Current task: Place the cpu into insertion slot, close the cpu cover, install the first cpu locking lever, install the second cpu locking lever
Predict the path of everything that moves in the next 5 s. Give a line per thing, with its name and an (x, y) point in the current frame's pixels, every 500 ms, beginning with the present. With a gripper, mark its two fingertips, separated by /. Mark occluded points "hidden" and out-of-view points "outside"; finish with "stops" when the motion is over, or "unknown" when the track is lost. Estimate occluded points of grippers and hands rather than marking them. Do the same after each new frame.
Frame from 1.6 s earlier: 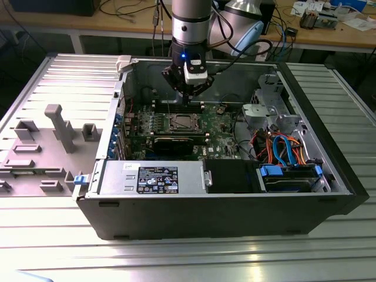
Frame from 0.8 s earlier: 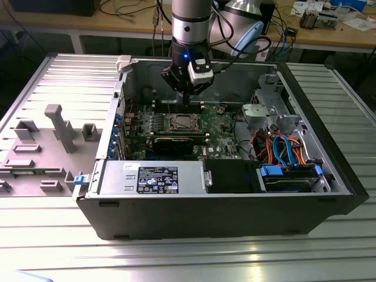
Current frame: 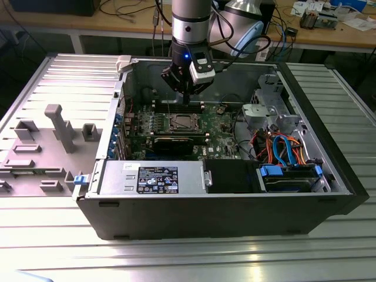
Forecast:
gripper: (186, 104)/(186, 104) (186, 104)/(186, 104) (186, 104)/(186, 104) (186, 104)/(186, 104) (182, 104)/(182, 103) (181, 104)/(180, 104) (180, 104)/(180, 104) (180, 104)/(180, 104) (176, 104)/(175, 104) (171, 104)/(171, 104) (164, 104)/(164, 104)

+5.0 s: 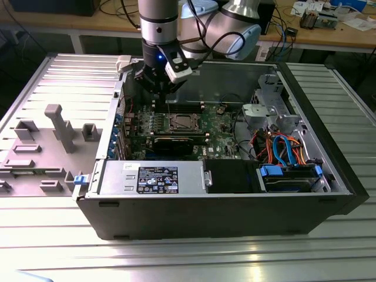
metal CPU locking lever: (169, 107) (169, 107) (169, 107) (169, 107) (169, 107) (170, 107) (171, 107) (174, 108) (176, 109) (179, 109) (179, 109)
gripper: (164, 104)/(164, 104) (163, 104)/(162, 104) (162, 104)/(162, 104) (158, 103)/(158, 103) (160, 100)/(159, 100) (164, 99)/(164, 99) (171, 99)/(171, 99) (173, 99)/(173, 99) stops

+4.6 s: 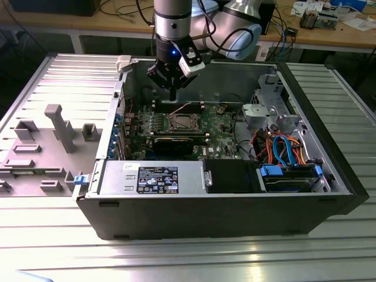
gripper: (173, 99)/(173, 99) (175, 100)/(174, 101) (178, 104)/(177, 104) (181, 105)/(181, 105) (183, 106)/(183, 106) (188, 107)/(187, 107) (189, 109)/(189, 109) (190, 111)/(190, 111) stops

